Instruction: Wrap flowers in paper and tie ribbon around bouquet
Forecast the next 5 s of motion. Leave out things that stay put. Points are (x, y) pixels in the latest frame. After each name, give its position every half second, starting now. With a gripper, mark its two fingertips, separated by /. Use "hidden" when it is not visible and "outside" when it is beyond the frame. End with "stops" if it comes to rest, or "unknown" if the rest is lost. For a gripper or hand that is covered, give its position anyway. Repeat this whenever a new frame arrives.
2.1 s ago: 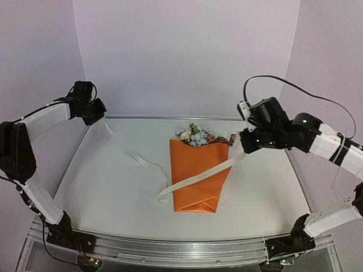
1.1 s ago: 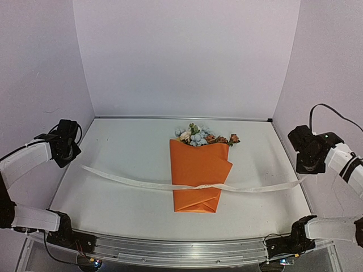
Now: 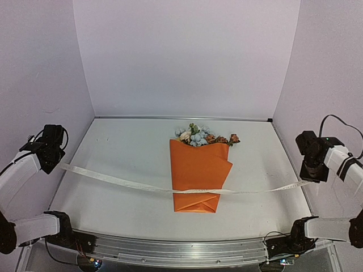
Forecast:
orange-wrapped flower bouquet: (199, 168) (199, 168) (199, 168) (199, 168) (199, 168) (199, 168) (198, 168) (197, 168) (194, 167) (191, 170) (189, 178)
white printed ribbon: (180, 190) (185, 206) (187, 214) stops
left gripper: (59, 164)/(58, 165) (64, 178)/(62, 179) (74, 163)/(61, 179) (102, 147)/(80, 164) (132, 154)/(115, 165) (156, 164)/(145, 170) (160, 167)/(150, 172) (162, 169)/(154, 175) (168, 170)/(161, 176) (169, 172)/(163, 177) (162, 172)/(155, 178)
right gripper: (311, 181)/(313, 181) (308, 189)/(310, 190) (295, 190)/(320, 195) (290, 178)/(319, 188) (257, 173)/(279, 184) (222, 172)/(237, 182) (215, 176)/(226, 182) (214, 178)/(221, 181) (210, 176)/(217, 179) (208, 178)/(215, 180) (206, 186)/(214, 189)

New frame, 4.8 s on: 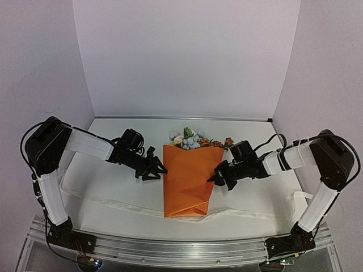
orange-wrapped flower bouquet: (190, 173) (188, 183) (188, 187) stops
left gripper: (167, 172)/(161, 178) (157, 172)/(148, 178) (133, 170)/(124, 181) (109, 181)/(97, 199) (103, 191)/(90, 211) (102, 193)/(93, 205) (99, 193)/(98, 195) (99, 192)/(98, 194) (99, 190)/(97, 192) (95, 188)/(93, 190) (90, 185)/(87, 188)
right gripper: (207, 181)/(214, 183) (206, 192)/(213, 195) (205, 194)/(216, 203) (226, 195)/(242, 207) (252, 202)/(269, 214) (261, 206)/(277, 218) (265, 207)/(280, 220) (271, 213)/(277, 219) (274, 214)/(277, 217) (272, 210)/(274, 212) (268, 203)/(271, 206)

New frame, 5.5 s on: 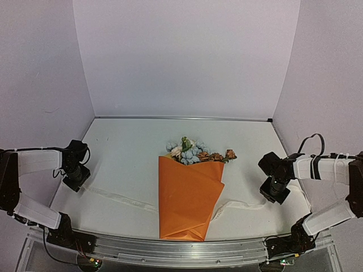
white printed ribbon: (186, 206) (186, 206) (185, 199) (185, 190) (191, 185) (205, 184) (220, 182) (219, 189) stops
left gripper: (85, 183)/(82, 186) (87, 183)/(85, 185) (86, 179)/(84, 180) (84, 172)/(82, 174) (108, 171)/(106, 173) (160, 172)/(159, 174) (213, 174)/(212, 176) (220, 191)/(219, 193) (225, 197)/(224, 200) (230, 193)/(229, 198) (235, 189)/(235, 196)
right gripper: (265, 197)/(267, 199) (264, 197)/(267, 199) (265, 191)/(267, 193) (266, 183)/(268, 185) (263, 180)/(265, 182) (256, 181)/(258, 183) (249, 182)/(251, 184) (246, 177)/(248, 179) (244, 171)/(246, 173) (243, 164)/(245, 166) (242, 157)/(245, 159)

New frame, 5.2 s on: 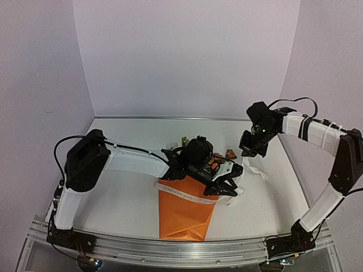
white printed ribbon: (217, 190) (213, 191) (209, 193) (208, 195) (208, 194) (208, 194) (208, 193) (207, 191) (205, 192) (204, 200) (204, 202)
left gripper: (237, 188)/(237, 195) (201, 157)/(201, 162) (172, 140)/(172, 143) (162, 147)/(161, 150) (160, 157)/(159, 159) (158, 163)/(157, 166) (157, 168)/(157, 170) (158, 172)/(157, 174) (159, 176)/(159, 178) (160, 180)/(159, 182) (160, 180)/(159, 182)
right gripper: (242, 155)/(244, 156) (223, 154)/(225, 156) (205, 166)/(214, 166) (205, 173)/(222, 175) (212, 169)/(223, 172) (212, 167)/(218, 169) (212, 161)/(216, 163) (205, 155)/(207, 157) (187, 165)/(189, 167) (179, 195)/(181, 197) (186, 211)/(188, 213)

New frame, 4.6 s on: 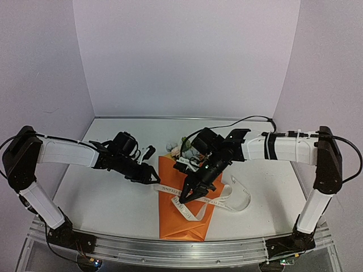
white printed ribbon: (204, 201) (204, 202) (204, 203) (204, 201) (204, 198) (203, 196) (203, 196) (203, 197) (203, 196) (202, 194) (200, 192)
left gripper: (160, 180)/(159, 182) (160, 180)/(159, 182) (160, 180)/(159, 182) (160, 180)/(159, 182) (164, 174)/(162, 176) (168, 168)/(166, 171) (169, 171)/(167, 173) (170, 174)/(168, 175) (166, 172)/(163, 173) (156, 165)/(153, 166) (145, 162)/(143, 163)
right gripper: (180, 201)/(182, 203) (188, 215)/(190, 216) (188, 215)/(190, 216) (184, 206)/(187, 208) (183, 197)/(186, 198) (187, 190)/(191, 191) (200, 187)/(208, 187) (213, 184)/(225, 184) (226, 183)/(241, 184) (238, 187)/(254, 188) (241, 193)/(255, 194)

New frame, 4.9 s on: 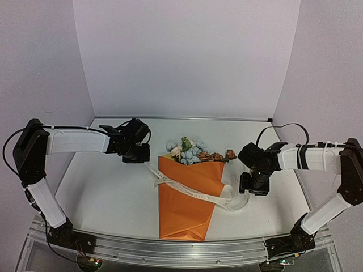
white printed ribbon: (200, 193) (196, 189) (190, 184) (189, 184) (189, 184) (189, 184) (190, 184) (190, 184) (191, 183) stops
left gripper: (146, 162)/(144, 163) (132, 163)/(130, 164) (117, 165)/(115, 166) (113, 165)/(106, 174) (116, 166)/(104, 183) (144, 175)/(137, 192) (149, 177)/(145, 188) (155, 179)/(153, 184) (156, 176)/(154, 179) (154, 171)/(152, 173) (153, 167)/(152, 169)
right gripper: (240, 193)/(255, 194) (249, 191)/(258, 193) (257, 190)/(261, 191) (258, 187)/(266, 190) (256, 184)/(272, 189) (251, 182)/(270, 191) (248, 183)/(267, 195) (246, 185)/(264, 198) (244, 187)/(258, 200) (242, 190)/(252, 200) (246, 193)/(248, 195)

